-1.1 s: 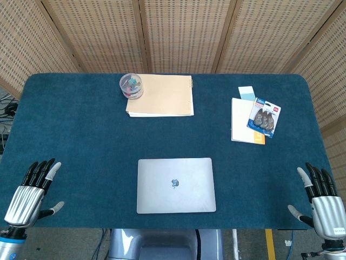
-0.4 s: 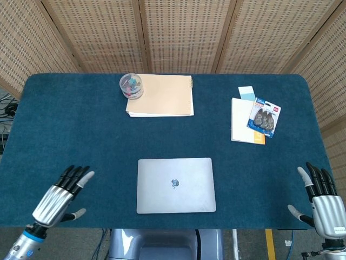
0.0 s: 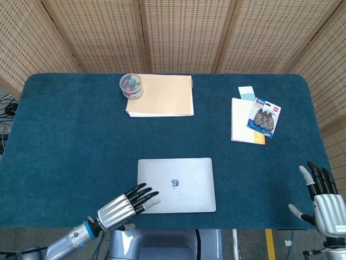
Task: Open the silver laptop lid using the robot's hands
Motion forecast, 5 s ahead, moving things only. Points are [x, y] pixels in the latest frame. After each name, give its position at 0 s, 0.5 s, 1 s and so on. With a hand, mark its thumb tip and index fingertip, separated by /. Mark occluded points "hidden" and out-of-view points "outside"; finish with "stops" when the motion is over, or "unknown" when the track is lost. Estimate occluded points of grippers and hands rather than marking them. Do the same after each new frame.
silver laptop: [176, 186] [176, 186] [176, 186] [176, 186] [176, 185] [178, 176] [179, 164] [179, 157] stops
left robot hand: [134, 226]/[160, 200] [157, 221]/[184, 204] [168, 218]/[194, 205] [173, 216]/[198, 204] [176, 213]/[200, 200] [178, 203]/[200, 190] [180, 186]/[199, 168] [180, 173]/[197, 153] [180, 170]/[198, 151] [180, 166]/[197, 145] [179, 165]/[197, 144]
right robot hand: [289, 205]/[300, 166] [290, 204]/[302, 165] [291, 203]/[302, 165] [291, 203]/[303, 164] [292, 203]/[305, 164] [292, 203]/[305, 164] [289, 204]/[301, 164] [276, 200]/[280, 169] [251, 190]/[241, 178] [231, 186]/[217, 180] [218, 186]/[205, 181]

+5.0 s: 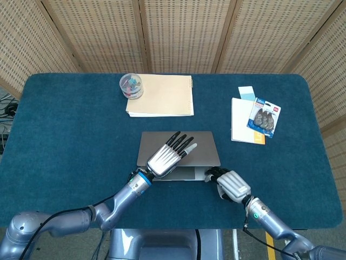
silver laptop: [178, 156] [177, 155] [177, 155] [177, 154] [177, 149] [177, 146] stops
left robot hand: [179, 165]/[197, 144] [178, 164]/[196, 143] [178, 154]/[195, 134] [172, 137]/[187, 116] [166, 122]/[179, 100] [166, 115]/[179, 93] [165, 110]/[177, 87] [162, 110]/[175, 87] [146, 123]/[162, 95] [97, 151]/[99, 111] [62, 184]/[53, 143]
right robot hand: [218, 186]/[205, 181] [214, 185]/[203, 181] [213, 187]/[202, 184] [208, 189]/[198, 186] [207, 188]/[196, 185] [206, 188]/[195, 185] [205, 188]/[194, 185] [207, 187]/[195, 183] [220, 184]/[211, 174] [268, 186]/[275, 152] [291, 196]/[308, 159]

